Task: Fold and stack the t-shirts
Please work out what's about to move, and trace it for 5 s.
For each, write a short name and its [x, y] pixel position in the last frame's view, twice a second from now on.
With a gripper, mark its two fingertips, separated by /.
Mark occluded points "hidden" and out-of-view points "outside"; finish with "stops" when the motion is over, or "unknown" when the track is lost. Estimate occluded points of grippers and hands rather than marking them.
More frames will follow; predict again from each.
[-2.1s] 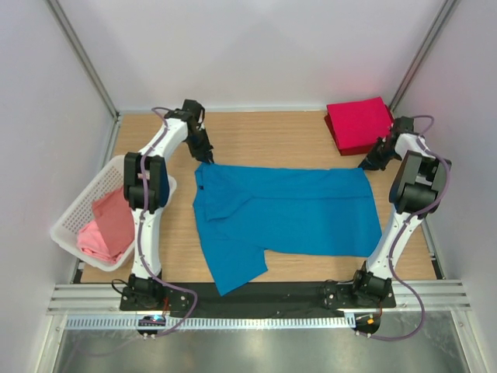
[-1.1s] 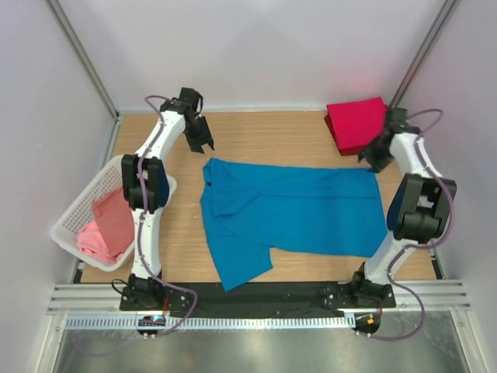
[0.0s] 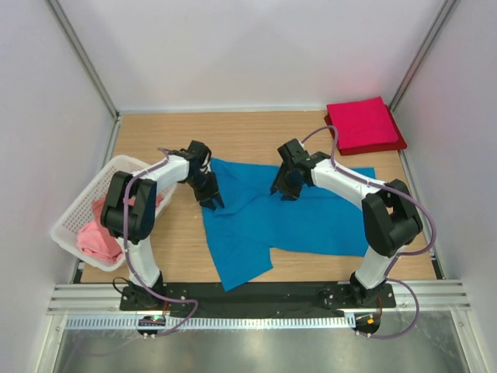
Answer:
robot's left gripper: [217, 209]/[223, 206] [218, 210]/[218, 210] [216, 220]/[220, 218] [206, 170]/[217, 165] [208, 175]/[217, 171] [211, 176]/[211, 176] [206, 175]/[214, 172] [208, 178]/[213, 177] [209, 177]/[209, 177] [208, 187]/[208, 187] [207, 164]/[215, 160]
robot's right gripper: [273, 193]/[282, 198] [274, 190]/[284, 195] [276, 189]/[285, 193] [282, 168]/[290, 172] [290, 167]/[297, 171] [298, 168]/[299, 168] [298, 167]/[299, 168] [298, 167]/[299, 168] [298, 167]/[299, 167] [298, 167]/[299, 167] [301, 164]/[306, 168]

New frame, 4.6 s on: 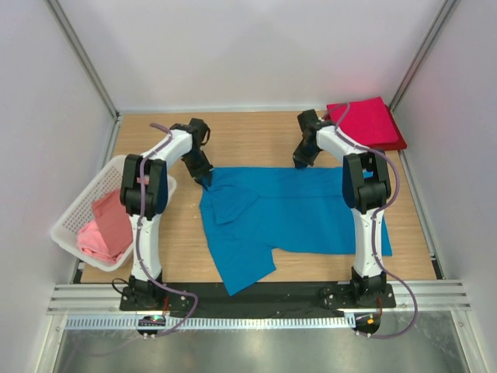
robot's left gripper: [206, 187]/[209, 185] [212, 158]/[220, 153] [218, 170]/[224, 166] [216, 166]/[223, 163] [211, 156]/[222, 150] [206, 248]/[219, 244] [217, 288]/[230, 285] [240, 281]/[250, 281] [232, 279]/[243, 283] [233, 281]/[240, 284] [237, 280]/[237, 280]
robot's right gripper: [298, 167]/[299, 167] [309, 162]/[315, 166] [361, 188]/[364, 191] [370, 189]/[373, 193] [364, 172]/[374, 183] [360, 186]/[378, 204] [352, 201]/[370, 220] [351, 202]/[369, 220] [351, 201]/[368, 220] [354, 202]/[371, 221] [375, 229]/[384, 242]

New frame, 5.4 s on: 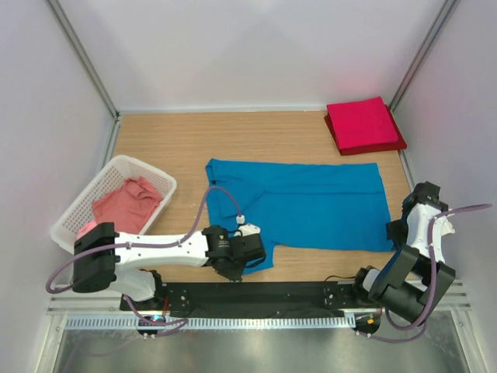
blue t-shirt: [293, 210] [293, 209] [293, 209] [293, 208] [297, 204] [300, 201] [299, 195] [297, 192] stops
robot's left gripper: [233, 276]/[233, 276] [231, 272]/[231, 272] [231, 265]/[231, 265] [231, 261]/[231, 261] [223, 238]/[223, 238] [225, 208]/[225, 208] [222, 191]/[222, 191] [215, 186]/[215, 186] [218, 185]/[220, 185] [204, 192]/[219, 192] [213, 218]/[228, 218]
robot's right gripper: [390, 240]/[394, 251] [396, 245]/[399, 257] [396, 245]/[399, 256] [396, 250]/[397, 254] [399, 248]/[399, 248] [395, 225]/[395, 225] [389, 205]/[389, 205] [386, 201]/[386, 201] [383, 196]/[383, 196] [385, 188]/[392, 199] [376, 210]/[382, 221]

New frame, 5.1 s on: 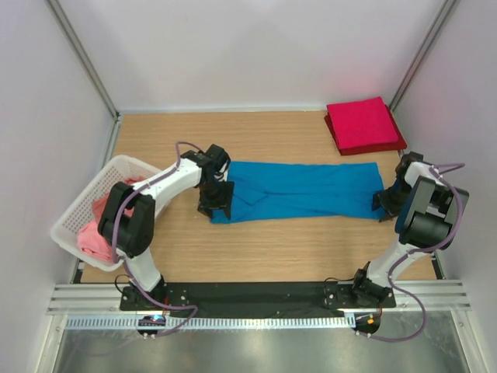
robot's left gripper: [214, 218]/[229, 218] [213, 219]/[213, 219] [200, 215]/[213, 216] [235, 196]/[249, 191] [245, 204]/[261, 197] [251, 200]/[266, 193] [255, 170]/[271, 165] [241, 203]/[241, 203] [241, 194]/[241, 194] [232, 187]/[232, 187] [224, 214]/[224, 214]
robot's right gripper: [375, 211]/[382, 222] [382, 215]/[382, 215] [382, 212]/[389, 221] [371, 187]/[383, 200] [365, 182]/[378, 196] [366, 178]/[379, 192] [365, 178]/[377, 191] [360, 181]/[373, 194] [360, 182]/[373, 195] [358, 178]/[370, 190] [341, 192]/[354, 203]

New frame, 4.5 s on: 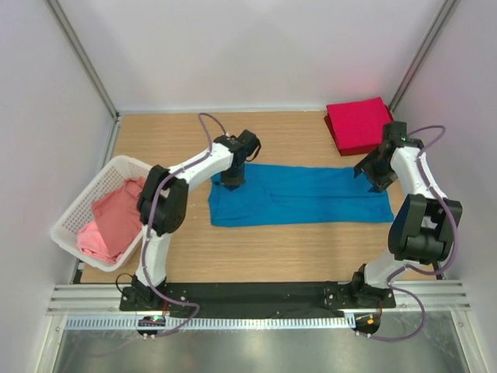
blue t-shirt: [299, 194] [299, 194] [299, 194] [299, 194] [298, 194] [297, 194] [297, 190] [295, 181] [294, 176] [293, 176] [289, 175]
robot's left gripper: [230, 189]/[230, 189] [225, 215]/[225, 215] [225, 223]/[225, 223] [221, 219]/[223, 219] [215, 219]/[223, 220] [220, 196]/[231, 196] [225, 193]/[231, 193] [228, 161]/[235, 159] [218, 153]/[229, 148] [216, 171]/[224, 168] [211, 163]/[221, 160]
robot's right gripper: [356, 178]/[369, 190] [341, 192]/[354, 203] [343, 192]/[356, 203] [344, 192]/[358, 204] [343, 198]/[357, 208] [340, 191]/[354, 201] [338, 184]/[352, 195] [328, 179]/[343, 190] [323, 197]/[339, 201] [318, 197]/[334, 199] [318, 197]/[334, 199]

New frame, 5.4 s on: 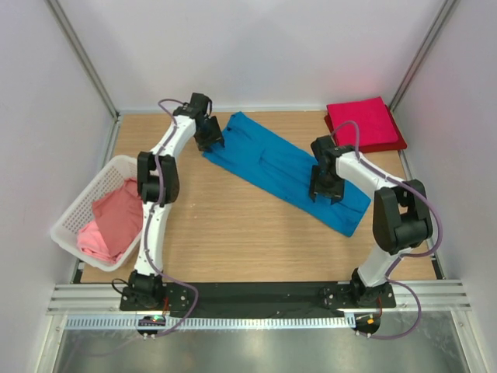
blue t-shirt: [286, 173] [286, 173] [286, 173] [286, 173] [283, 178] [272, 188] stops
robot's left gripper: [213, 151]/[224, 146] [212, 148]/[224, 143] [212, 165]/[222, 160] [215, 159]/[219, 157] [218, 150]/[218, 150] [215, 143]/[215, 143] [215, 148]/[225, 142] [231, 172]/[244, 168] [253, 256]/[270, 252] [263, 265]/[278, 259] [273, 267]/[279, 265]
robot's right gripper: [316, 201]/[331, 203] [304, 215]/[319, 212] [313, 214]/[325, 209] [312, 220]/[321, 216] [306, 221]/[306, 221] [263, 235]/[264, 235] [278, 224]/[289, 225] [326, 217]/[340, 222] [328, 222]/[341, 227] [331, 232]/[342, 236] [334, 236]/[341, 238]

